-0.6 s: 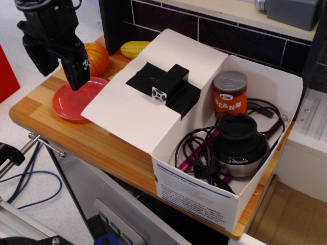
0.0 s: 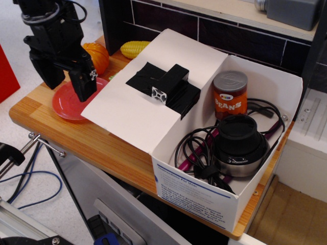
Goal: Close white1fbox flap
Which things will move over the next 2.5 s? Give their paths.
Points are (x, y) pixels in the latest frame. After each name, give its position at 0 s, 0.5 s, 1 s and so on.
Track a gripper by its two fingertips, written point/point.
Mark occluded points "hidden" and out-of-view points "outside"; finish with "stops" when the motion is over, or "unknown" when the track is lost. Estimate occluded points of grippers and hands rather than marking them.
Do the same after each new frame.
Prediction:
white cardboard box flap: (157, 87) (158, 83) (177, 81) (214, 90) (228, 104) (230, 117)
black robot gripper: (53, 89)/(83, 102) (65, 91)/(97, 98) (91, 83)/(128, 93) (145, 91)/(190, 112) (188, 113)/(240, 122) (205, 138)/(256, 141)

